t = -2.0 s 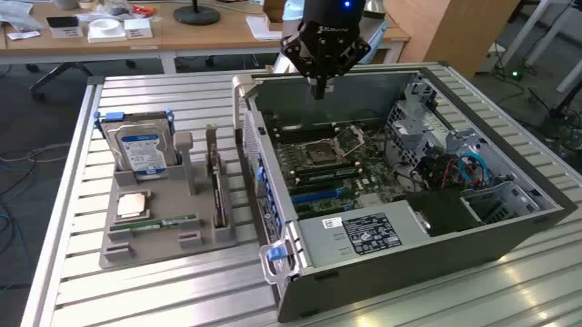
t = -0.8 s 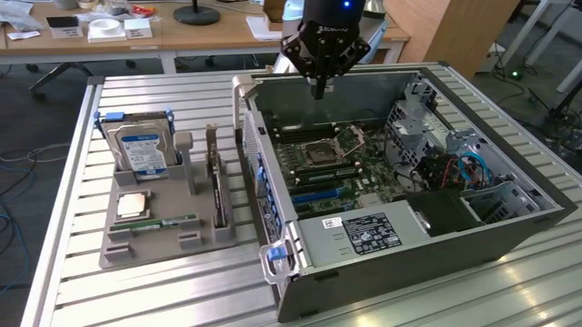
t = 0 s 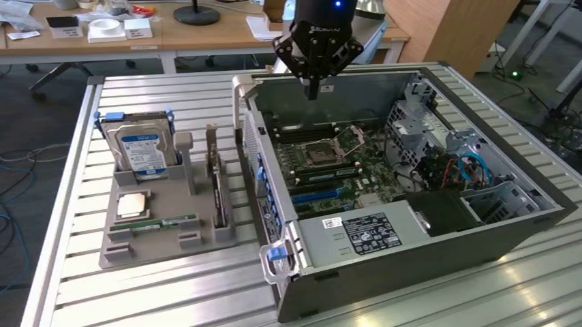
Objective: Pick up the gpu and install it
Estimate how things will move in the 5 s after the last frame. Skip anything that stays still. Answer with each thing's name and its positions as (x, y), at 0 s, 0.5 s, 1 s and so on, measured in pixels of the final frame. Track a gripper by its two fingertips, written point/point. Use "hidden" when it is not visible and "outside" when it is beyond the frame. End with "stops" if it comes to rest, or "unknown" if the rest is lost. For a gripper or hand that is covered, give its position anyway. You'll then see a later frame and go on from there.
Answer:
gripper: (309, 98)/(309, 98) (304, 98)/(303, 98) (297, 99)/(296, 99) (290, 100)/(289, 100) (283, 100)/(283, 100) (282, 100)/(282, 101) (281, 101)/(280, 101) (279, 101)/(279, 101) (277, 101)/(277, 101) (274, 101)/(274, 101) (271, 102)/(271, 102)

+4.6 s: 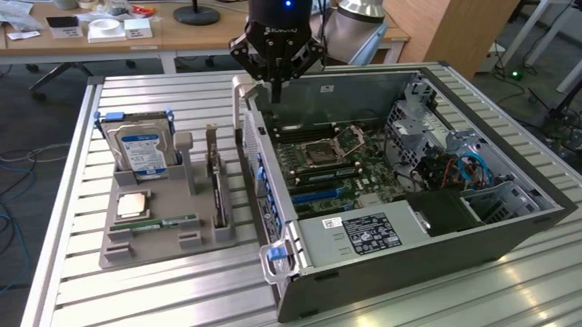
gripper: (274, 101)/(273, 101) (270, 102)/(270, 102) (267, 102)/(267, 102) (264, 102)/(264, 102) (261, 103)/(261, 103) (258, 103)/(257, 103) (254, 103)/(254, 103) (251, 103)/(250, 103) (248, 104)/(247, 104) (243, 104)/(243, 104) (237, 105)/(237, 105)

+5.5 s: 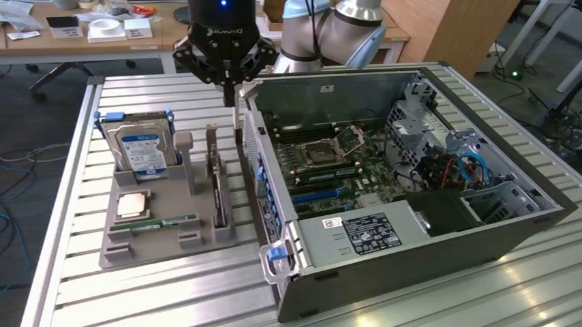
gripper: (230, 105)/(230, 105) (223, 106)/(222, 106) (216, 106)/(215, 106) (210, 107)/(210, 107) (208, 107)/(207, 107) (208, 107)/(207, 107) (207, 107)/(206, 107) (205, 107)/(205, 107) (204, 107)/(204, 107) (205, 110)/(204, 110) (205, 113)/(205, 113)

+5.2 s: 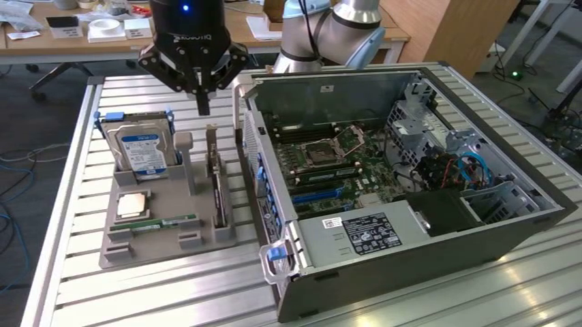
gripper: (205, 114)/(205, 114) (205, 115)/(205, 115) (206, 117)/(205, 117) (206, 118)/(205, 118) (206, 120)/(206, 120) (206, 122)/(206, 122) (207, 124)/(206, 124) stops

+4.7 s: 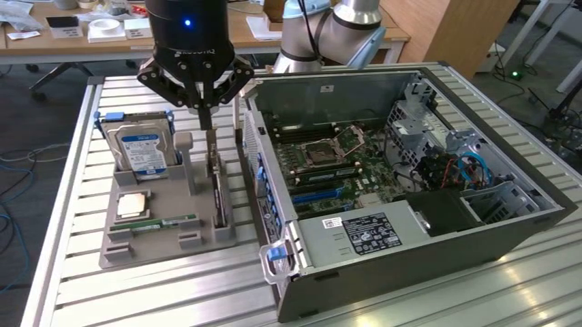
gripper: (207, 128)/(207, 128) (207, 128)/(207, 128) (207, 128)/(207, 128) (209, 128)/(205, 129) (216, 128)/(198, 129) (219, 127)/(195, 129) (219, 131)/(196, 133) (220, 136)/(197, 138) (220, 140)/(197, 142) (220, 145)/(198, 146) (221, 149)/(199, 151)

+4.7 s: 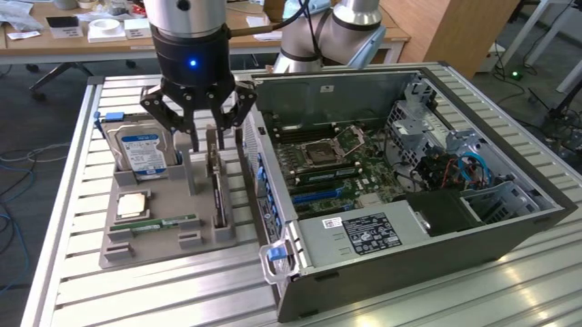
gripper: (221, 146)/(198, 148) (221, 150)/(199, 152) (221, 154)/(200, 156) (221, 154)/(200, 156) (221, 155)/(200, 157) (222, 159)/(200, 161) (222, 163)/(201, 165) (222, 166)/(202, 168) (223, 169)/(202, 171) (223, 172)/(203, 174) (225, 174)/(205, 176)

